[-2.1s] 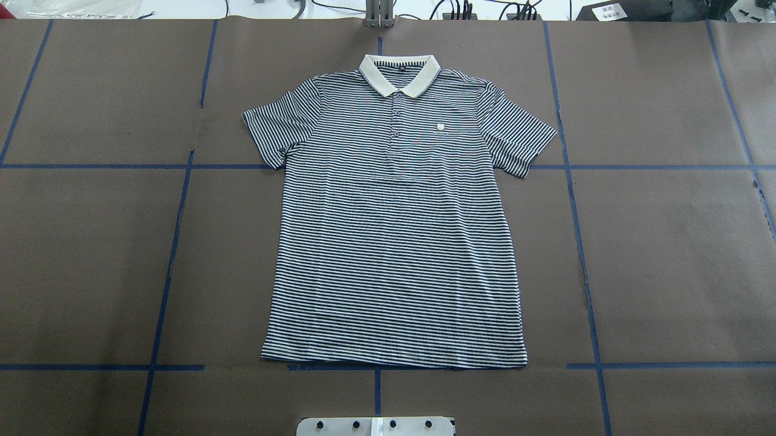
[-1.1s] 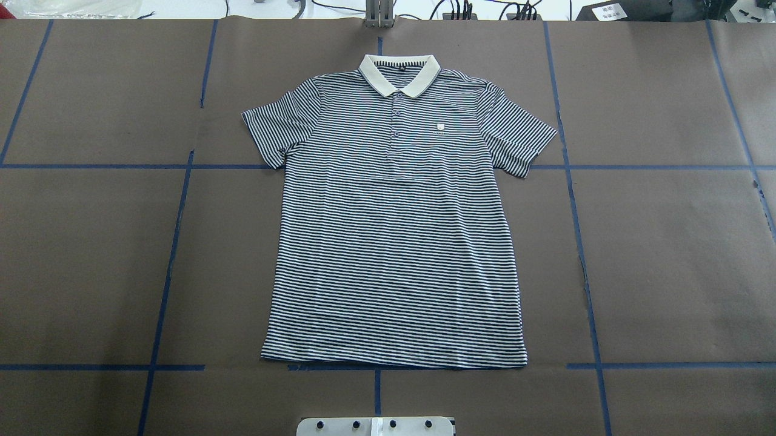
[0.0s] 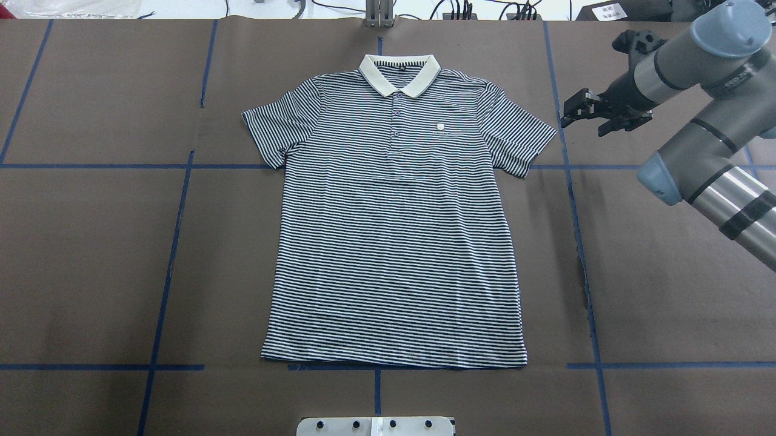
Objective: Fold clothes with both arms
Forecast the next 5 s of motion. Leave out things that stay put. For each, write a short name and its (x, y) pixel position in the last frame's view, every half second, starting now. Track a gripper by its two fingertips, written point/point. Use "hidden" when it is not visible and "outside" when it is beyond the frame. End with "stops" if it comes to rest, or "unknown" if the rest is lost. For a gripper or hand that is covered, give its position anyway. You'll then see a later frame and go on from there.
robot's right gripper: (563, 124)/(599, 132) (529, 118)/(559, 127) (537, 119)/(565, 127) (541, 122)/(565, 129) (543, 125)/(563, 131) (544, 127)/(563, 132) (551, 129)/(553, 130) (540, 121)/(540, 121) (503, 119)/(503, 119) (462, 106)/(462, 106) (451, 100)/(451, 100)

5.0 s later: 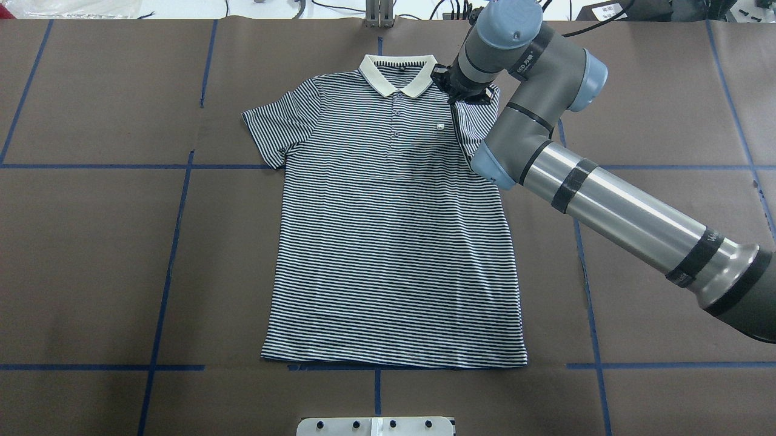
robot's left gripper: outside outside outside (129, 117)/(170, 112) (211, 103)/(246, 99) (234, 103)/(259, 101) (238, 109)/(257, 107) (240, 113)/(254, 112) (242, 115)/(252, 114) (251, 110)/(252, 110) (275, 111)/(275, 110)
robot's right gripper: (452, 100)/(452, 100) (439, 103)/(449, 107) (426, 98)/(462, 115) (458, 117)/(498, 136) (479, 130)/(519, 148) stops

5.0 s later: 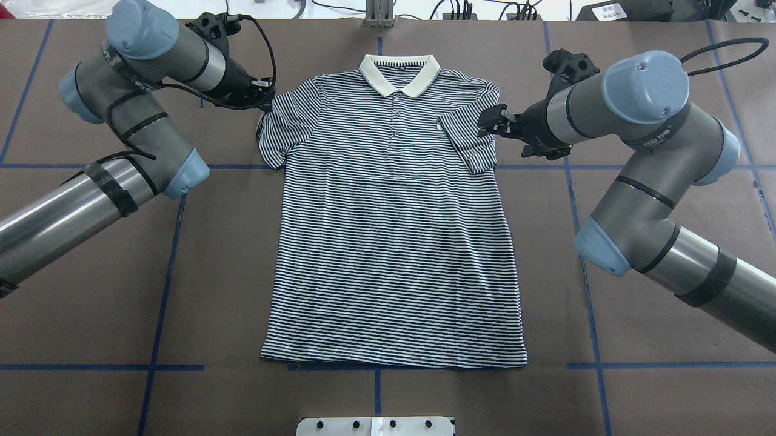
robot's left gripper: (271, 110)/(272, 110) (315, 115)/(316, 115) (331, 110)/(331, 110) (333, 106)/(333, 106) (336, 107)/(337, 107) (328, 120)/(349, 114) (320, 182)/(346, 173) (299, 205)/(325, 196) stops
robot's right gripper: (482, 133)/(522, 151) (482, 133)/(522, 151) (482, 133)/(523, 152) (482, 134)/(522, 152) (483, 134)/(523, 152) (476, 140)/(516, 160) (444, 223)/(482, 248) (468, 307)/(503, 333) (507, 327)/(539, 352) (511, 334)/(543, 358) (509, 342)/(541, 365)

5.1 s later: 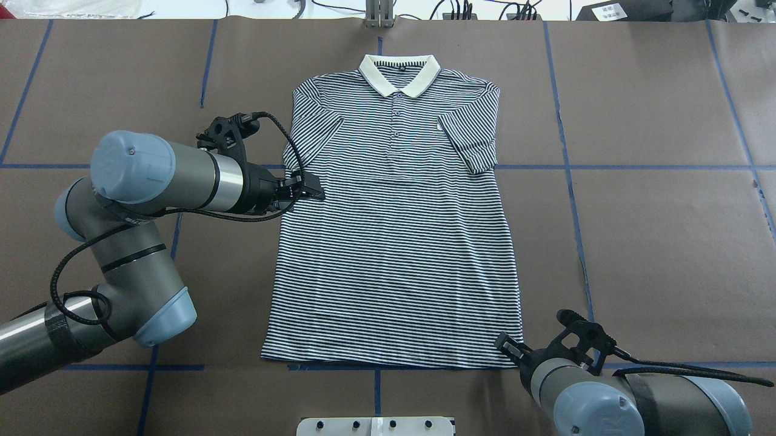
robot's left gripper: (295, 205)/(324, 194) (295, 205)/(324, 194) (293, 205)/(322, 194) (296, 212)/(325, 199) (275, 296)/(306, 282) (250, 328)/(281, 316) (250, 339)/(279, 328) (254, 348)/(282, 339) (257, 351)/(280, 343) (261, 352)/(277, 346) (269, 355)/(269, 355)
robot's right gripper: (509, 343)/(541, 366) (513, 346)/(536, 363) (521, 354)/(524, 356) stops

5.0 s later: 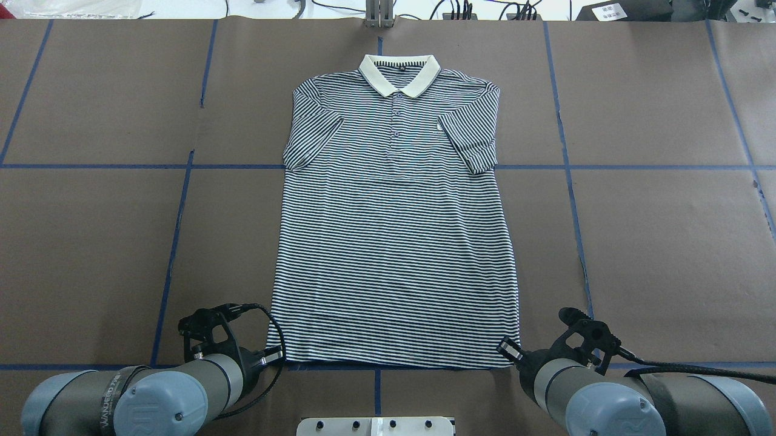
striped polo shirt: (395, 222) (392, 234) (388, 246) (386, 250) (385, 220) (385, 190) (384, 174) stops
robot's left gripper: (269, 354)/(269, 354) (269, 372)/(269, 372) (252, 409)/(252, 409) (252, 371)/(253, 371) (260, 228)/(260, 228) (261, 152)/(262, 152) (266, 126)/(266, 126) (265, 119)/(266, 119) (266, 119)/(267, 119) (270, 121)/(273, 120) (272, 129)/(280, 126)
robot's right gripper: (518, 355)/(518, 355) (515, 364)/(516, 365) (521, 382)/(522, 383) (519, 337)/(519, 338) (516, 229)/(516, 229) (497, 141)/(498, 141) (485, 108)/(486, 108) (492, 98)/(492, 99) (487, 98)/(488, 99) (473, 102)/(483, 109) (482, 124)/(498, 135)

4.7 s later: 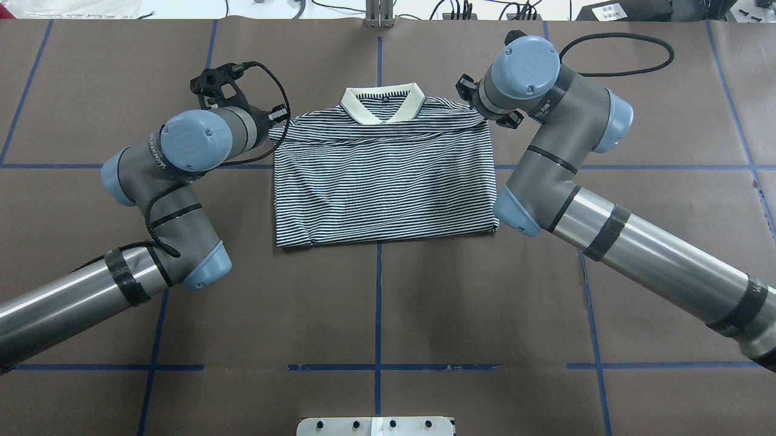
striped polo shirt: (384, 170) (384, 170) (384, 170) (384, 170) (384, 170) (384, 170) (384, 170) (422, 210) (467, 260) (473, 279) (473, 279)
robot's left gripper: (270, 122)/(276, 119) (269, 134)/(277, 131) (270, 139)/(280, 135) (275, 139)/(284, 135) (275, 139)/(284, 134) (274, 140)/(283, 135) (272, 141)/(281, 136) (273, 140)/(283, 136) (293, 153)/(303, 148) (323, 206)/(334, 200) (325, 288)/(343, 278)
robot's right gripper: (474, 106)/(488, 116) (483, 140)/(501, 154) (479, 196)/(499, 215) (481, 204)/(502, 224) (485, 209)/(506, 229) (484, 213)/(502, 231) (493, 221)/(493, 222) (521, 244)/(522, 244) (581, 354)/(583, 355) (592, 412)/(617, 427) (568, 338)/(614, 372)

